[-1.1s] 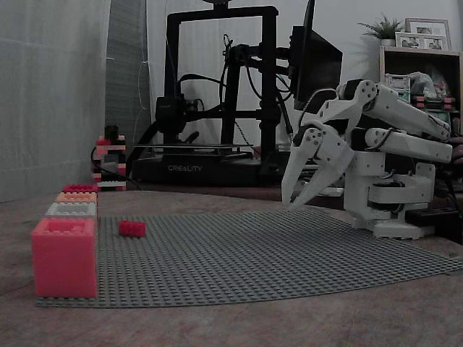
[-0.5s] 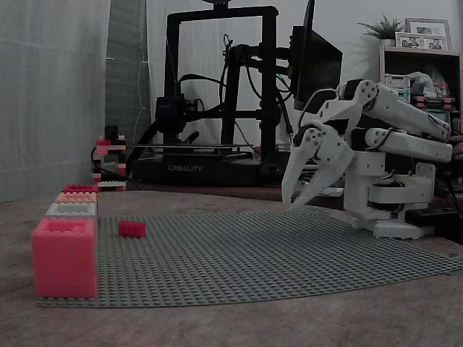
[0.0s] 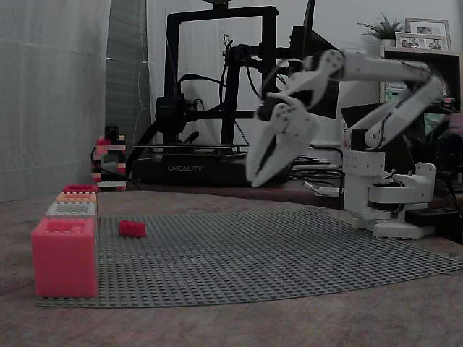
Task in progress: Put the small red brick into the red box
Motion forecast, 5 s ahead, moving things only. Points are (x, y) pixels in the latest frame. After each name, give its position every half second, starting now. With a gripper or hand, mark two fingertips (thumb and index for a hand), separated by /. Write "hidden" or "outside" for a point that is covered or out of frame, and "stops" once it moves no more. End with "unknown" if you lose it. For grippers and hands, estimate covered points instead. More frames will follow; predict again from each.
small red brick: (132, 228) (132, 228) (132, 228) (132, 228) (132, 228) (132, 228) (133, 228) (136, 227) (132, 213) (114, 169) (94, 160)
human hand: (450, 127)/(449, 119) (439, 119)/(437, 110) (430, 117)/(427, 109) (424, 118)/(421, 110) (423, 118)/(420, 110) (421, 118)/(418, 110) (419, 119)/(416, 111) (418, 119)/(415, 111) (422, 118)/(419, 110) (421, 118)/(418, 110) (416, 121)/(413, 113)
gripper: (255, 184)/(255, 184) (198, 190)/(198, 190) (163, 204)/(162, 204) (147, 219)/(138, 218) (145, 218)/(129, 215) (145, 228)/(129, 226) (137, 233)/(122, 230) (133, 236)/(124, 235) (128, 226)/(124, 225) (113, 180)/(109, 177) (90, 168)/(87, 165)

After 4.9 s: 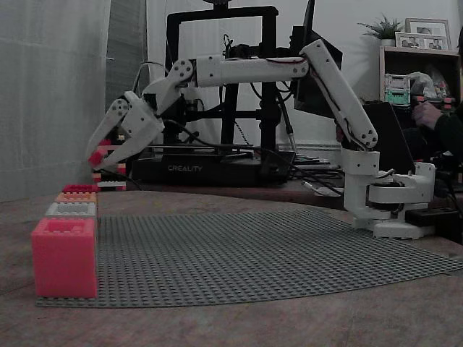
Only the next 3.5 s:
small red brick: (95, 159) (89, 165) (87, 171) hidden hidden hidden hidden hidden
human hand: (417, 121)/(413, 113) (414, 122)/(410, 115) (412, 122)/(409, 115) (416, 121)/(413, 113) (435, 119)/(432, 110) (453, 134)/(450, 125) (457, 148)/(455, 141) outside
gripper: (92, 167)/(88, 163) (85, 173)/(83, 169) (83, 178)/(80, 175) (81, 179)/(78, 173) (111, 150)/(111, 150) (207, 177)/(207, 177) (261, 199)/(261, 199) (277, 208)/(277, 208)

